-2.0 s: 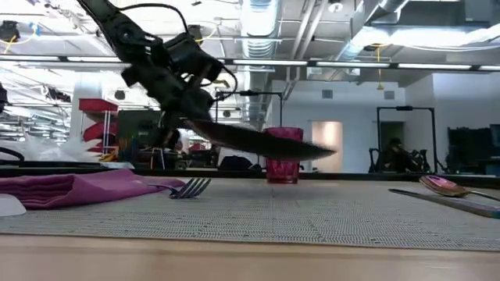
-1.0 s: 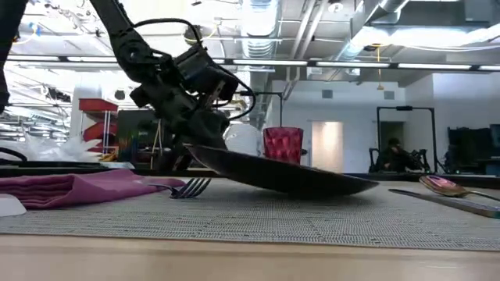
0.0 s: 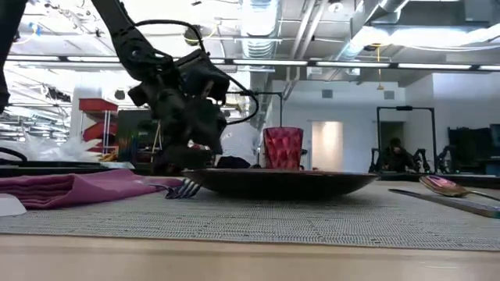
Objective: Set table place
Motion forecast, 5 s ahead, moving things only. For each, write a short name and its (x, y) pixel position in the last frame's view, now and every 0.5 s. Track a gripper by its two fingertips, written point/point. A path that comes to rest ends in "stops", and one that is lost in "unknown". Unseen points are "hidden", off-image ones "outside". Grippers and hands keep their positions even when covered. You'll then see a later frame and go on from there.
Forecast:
metal fork: (170, 187) (168, 187) (168, 187) (168, 187) (168, 187) (168, 187) (166, 187) (172, 187) (166, 184) (160, 182) (155, 180)
left gripper: (198, 169)/(222, 154) (198, 158)/(216, 145) (156, 150)/(175, 152) (148, 153)/(172, 155) (151, 171)/(176, 173) (155, 169)/(178, 172) (156, 190)/(178, 186) (166, 188)/(174, 187) (161, 175)/(169, 174) (156, 162)/(164, 161) (149, 154)/(160, 153)

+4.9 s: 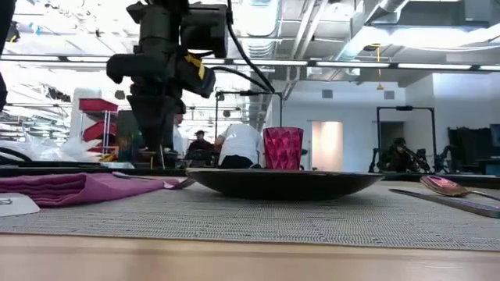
metal fork: (155, 180) (155, 180) (155, 180) (155, 180) (154, 180) (152, 180) (150, 180) (149, 180) (146, 175) (170, 150) (167, 159)
purple cloth napkin: (83, 190) (83, 190) (83, 190) (83, 190) (83, 190) (82, 190) (81, 190) (81, 190) (81, 188) (105, 181) (106, 182)
left gripper: (152, 151)/(160, 150) (141, 166)/(157, 166) (150, 173)/(166, 173) (146, 178)/(162, 176) (143, 183)/(158, 180) (142, 182)/(155, 181) (140, 182)/(152, 181) (142, 183)/(151, 182) (142, 178)/(148, 177) (175, 152)/(179, 150) (170, 162)/(174, 160)

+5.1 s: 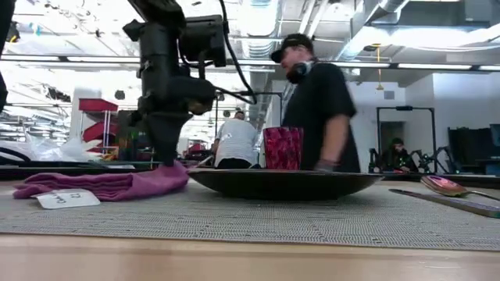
metal fork: (164, 163) (181, 161) (180, 171) (179, 176) (181, 175) (183, 171) (171, 172) (168, 175) (170, 178) stops
left gripper: (166, 166)/(171, 165) (192, 162)/(198, 159) (180, 170)/(197, 167) (178, 179)/(195, 176) (183, 180)/(195, 177) (188, 173)/(195, 171) (170, 177)/(176, 175) (158, 183)/(164, 182) (156, 183)/(167, 181) (154, 183)/(169, 181) (168, 133)/(185, 130)

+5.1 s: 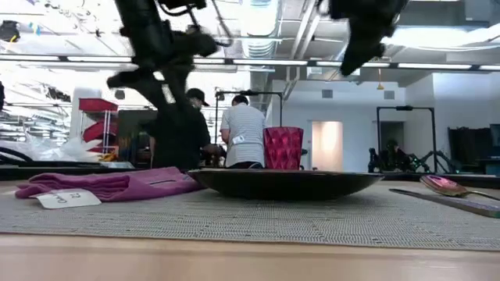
pink faceted cup: (283, 155) (283, 155) (283, 155) (283, 155) (283, 155) (285, 154) (298, 152) (326, 153) (338, 155) stops
left gripper: (172, 120)/(188, 117) (120, 160)/(134, 158) (112, 169)/(128, 166) (117, 167)/(133, 164) (118, 164)/(133, 162) (118, 164)/(134, 162) (120, 163)/(134, 162) (120, 163)/(134, 162) (124, 159)/(139, 156) (135, 147)/(149, 141) (130, 69)/(135, 57)
right gripper: (342, 76)/(347, 74) (365, 107)/(369, 107) (384, 154)/(389, 153) (358, 133)/(363, 133) (302, 104)/(306, 104) (296, 134)/(301, 134) (308, 144)/(312, 147) (328, 136)/(332, 138) (344, 133)/(348, 134) (348, 117)/(352, 117) (393, 42)/(398, 31)

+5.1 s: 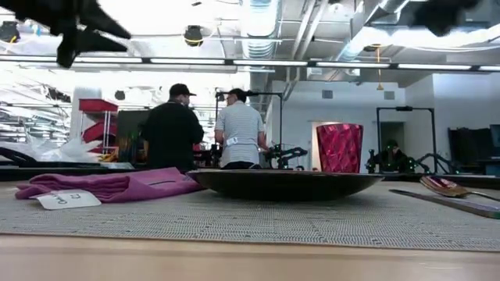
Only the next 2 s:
left gripper: (128, 50)/(131, 37) (119, 88)/(122, 76) (114, 89)/(117, 77) stops
right gripper: (405, 23)/(409, 11) (393, 84)/(398, 69) (389, 80)/(395, 65) (387, 78)/(391, 63) (386, 80)/(389, 67)

